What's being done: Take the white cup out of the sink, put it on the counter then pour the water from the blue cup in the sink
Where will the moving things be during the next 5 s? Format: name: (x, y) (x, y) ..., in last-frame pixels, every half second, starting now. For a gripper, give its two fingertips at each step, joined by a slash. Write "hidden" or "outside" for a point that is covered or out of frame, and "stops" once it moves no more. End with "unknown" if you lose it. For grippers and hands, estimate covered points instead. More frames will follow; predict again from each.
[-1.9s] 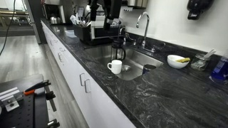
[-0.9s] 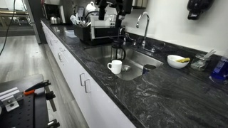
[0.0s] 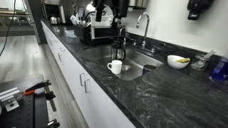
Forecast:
gripper: (114, 29)/(100, 22) (107, 26)/(93, 19) (114, 22)/(99, 17) (132, 12)/(115, 13) (136, 25)/(122, 24) (134, 26)/(121, 25) (116, 33)/(110, 30) (115, 43)/(115, 38) (112, 51)/(115, 46) (110, 53)/(113, 48) (110, 59)/(112, 54)

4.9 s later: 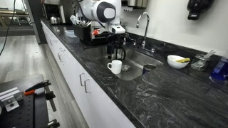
white cup: (115, 67) (115, 67) (115, 67) (117, 67) (119, 68) (122, 64) (130, 58) (141, 55) (155, 60) (164, 68) (166, 73)
gripper: (110, 58)/(112, 53) (112, 62)/(113, 56) (109, 66)/(111, 60) (112, 67)/(113, 63) (114, 66)/(114, 65) (116, 63)/(117, 62) (123, 55)/(124, 54) (134, 51)/(135, 50) (147, 56)/(149, 55) (155, 63)/(157, 62) (157, 68)/(160, 67)

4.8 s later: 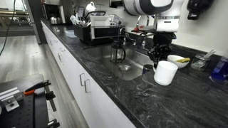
gripper: (156, 68)/(158, 67) (155, 68)/(162, 66) (146, 61)/(158, 57) (137, 54)/(144, 50) (137, 61)/(146, 57) (134, 67)/(146, 66) (134, 67)/(146, 66) (134, 65)/(147, 66) (138, 68)/(151, 70) (137, 68)/(150, 72) (135, 70)/(148, 72)

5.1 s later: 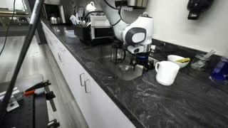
blue cup: (148, 72) (148, 72) (147, 72) (145, 72) (139, 70) (140, 68) (134, 70) (136, 71) (138, 71) (140, 70) (141, 69)
gripper: (135, 71)/(147, 73) (138, 74)/(145, 75) (143, 74)/(145, 75) (141, 73)/(143, 74) (137, 71)/(139, 72) (138, 69)/(141, 70) (134, 70)/(136, 70) (140, 69)/(142, 68) (141, 69)/(143, 68) (143, 68)/(144, 67) (143, 64)/(145, 64)

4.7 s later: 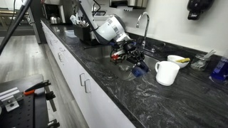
blue cup: (140, 70) (142, 68) (143, 67) (143, 66) (144, 65) (145, 65) (146, 64) (144, 66) (143, 68) (137, 71) (132, 66)
gripper: (143, 67)/(144, 66) (143, 63)/(145, 62) (144, 61)/(145, 60) (144, 59)/(145, 58) (144, 58)/(145, 57) (145, 56)/(146, 55) (145, 56)/(147, 55) (146, 56)/(147, 55) (144, 59)/(145, 58) (140, 70)/(142, 69) (134, 65)/(136, 65)

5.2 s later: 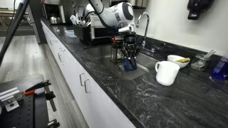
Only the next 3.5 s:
blue cup: (130, 64) (127, 63) (131, 66) (133, 69) (135, 71) stops
gripper: (131, 63)/(133, 62) (127, 64)/(129, 64) (129, 68)/(131, 69) (130, 70)/(132, 70) (132, 74)/(135, 74) (130, 74)/(134, 75) (128, 71)/(138, 73) (124, 63)/(137, 66)

